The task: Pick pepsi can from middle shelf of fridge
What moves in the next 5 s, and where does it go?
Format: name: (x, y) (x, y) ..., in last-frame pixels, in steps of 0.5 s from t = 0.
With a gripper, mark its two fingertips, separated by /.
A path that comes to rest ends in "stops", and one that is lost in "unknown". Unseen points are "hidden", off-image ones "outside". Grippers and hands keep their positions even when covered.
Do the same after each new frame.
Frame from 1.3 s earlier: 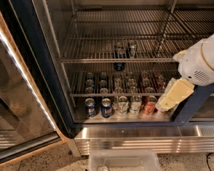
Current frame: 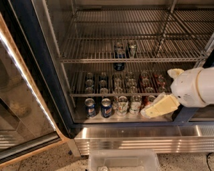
robot gripper: (142, 114)/(169, 72) (135, 107)/(164, 72) (127, 100)/(159, 71) (129, 98)/(163, 76) (133, 92)/(170, 77) (137, 88)/(176, 77) (135, 86)/(173, 75) (131, 83)/(169, 72) (126, 79)/(162, 68) (119, 75)/(155, 64) (116, 73)/(151, 63)

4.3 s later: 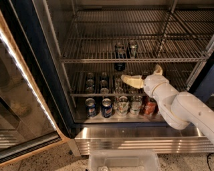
robot gripper: (122, 77)/(157, 65) (116, 73)/(152, 63) (115, 72)/(150, 63) (111, 70)/(145, 61) (107, 68)/(141, 59) (104, 68)/(137, 58) (101, 67)/(132, 57) (104, 65)/(130, 56) (106, 63)/(129, 56) (108, 62)/(128, 56) (109, 62)/(128, 56)

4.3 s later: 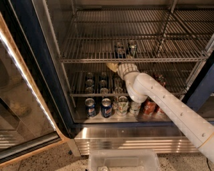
blue pepsi can: (120, 60) (120, 60) (120, 60) (120, 60) (120, 60) (120, 60) (120, 60) (120, 60) (120, 60) (123, 61) (125, 61)
robot gripper: (107, 62)/(128, 56) (108, 62)/(128, 56) (110, 61)/(128, 56) (111, 61)/(127, 56) (111, 61)/(127, 56) (111, 60)/(127, 56) (114, 59)/(126, 57) (114, 59)/(126, 57) (114, 59)/(126, 57) (116, 60)/(130, 58) (118, 60)/(132, 58)

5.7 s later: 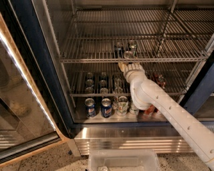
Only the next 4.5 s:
blue pepsi can: (127, 62) (129, 64) (132, 69) (133, 71) (135, 73) (138, 76) (141, 78) (143, 82) (147, 86) (150, 88)
robot gripper: (120, 61)/(135, 59) (121, 63)/(138, 61) (123, 65)/(141, 64) (124, 66)/(142, 66) (126, 69)/(145, 68) (129, 72)/(148, 71) (132, 75)/(150, 74) (134, 79)/(153, 79) (137, 82)/(157, 82) (140, 84)/(160, 85)

